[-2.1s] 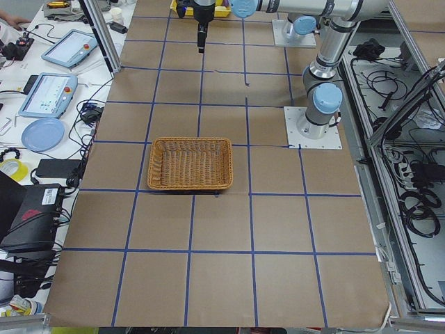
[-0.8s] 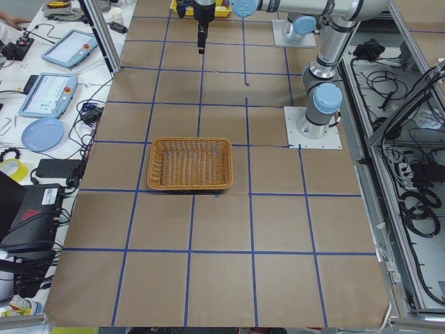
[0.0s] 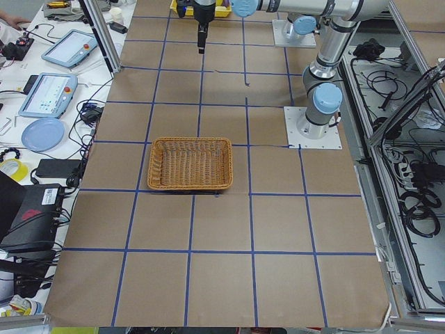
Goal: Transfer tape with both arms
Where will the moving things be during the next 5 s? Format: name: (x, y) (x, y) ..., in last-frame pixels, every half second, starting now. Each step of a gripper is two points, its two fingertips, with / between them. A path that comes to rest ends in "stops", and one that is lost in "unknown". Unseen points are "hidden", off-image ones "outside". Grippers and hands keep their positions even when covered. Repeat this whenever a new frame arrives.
robot's right gripper: outside outside outside outside outside outside (214, 2)/outside (216, 0)/outside outside outside outside

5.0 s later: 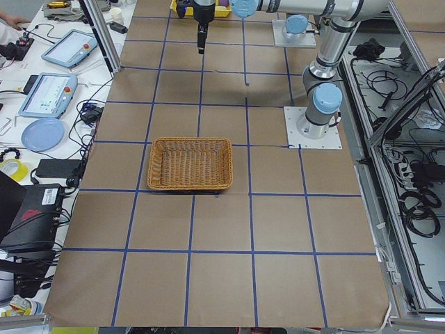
yellow tape roll: hidden (184, 41) (180, 47) (173, 57) (173, 60) (173, 62) stops
robot's left gripper: (201, 55)/(203, 41) (201, 55)/(203, 41) (201, 55)/(203, 41) (201, 55)/(203, 41) (201, 55)/(203, 41) (201, 55)/(203, 41) (200, 55)/(202, 41) (193, 56)/(196, 42) (175, 59)/(178, 46) (167, 67)/(169, 55) (166, 71)/(168, 59)
robot's right gripper: outside (182, 28)/(180, 26) (176, 47)/(174, 45) (170, 57)/(169, 55) (171, 62)/(169, 60) (172, 57)/(168, 51) (181, 27)/(178, 19) outside outside outside outside

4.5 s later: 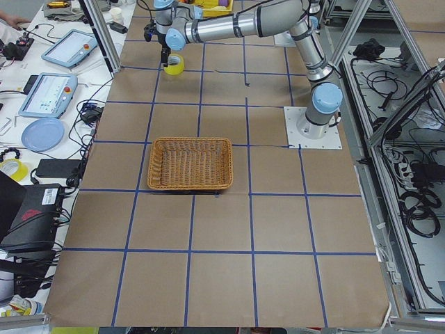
yellow tape roll: (174, 64) (174, 64) (173, 64) (171, 65) (169, 66) (170, 84) (175, 117) (180, 151) (182, 161) stops
robot's left gripper: (167, 66)/(170, 54) (165, 71)/(168, 59) (170, 74)/(173, 64) (173, 69)/(174, 66) (169, 70)/(169, 67) (163, 91)/(164, 88) (171, 133)/(173, 129) (173, 169)/(176, 165) (176, 172)/(179, 166) (164, 150)/(173, 135) (168, 95)/(174, 80)

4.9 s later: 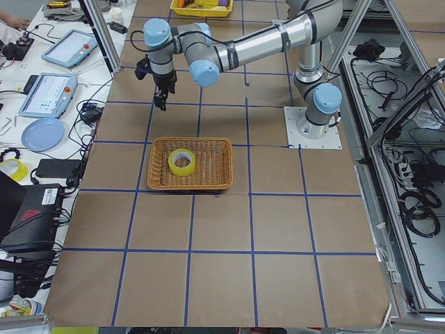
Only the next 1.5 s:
robot's left gripper: (165, 107)/(173, 91) (185, 66)/(188, 52) (203, 50)/(206, 36) (204, 50)/(207, 36)

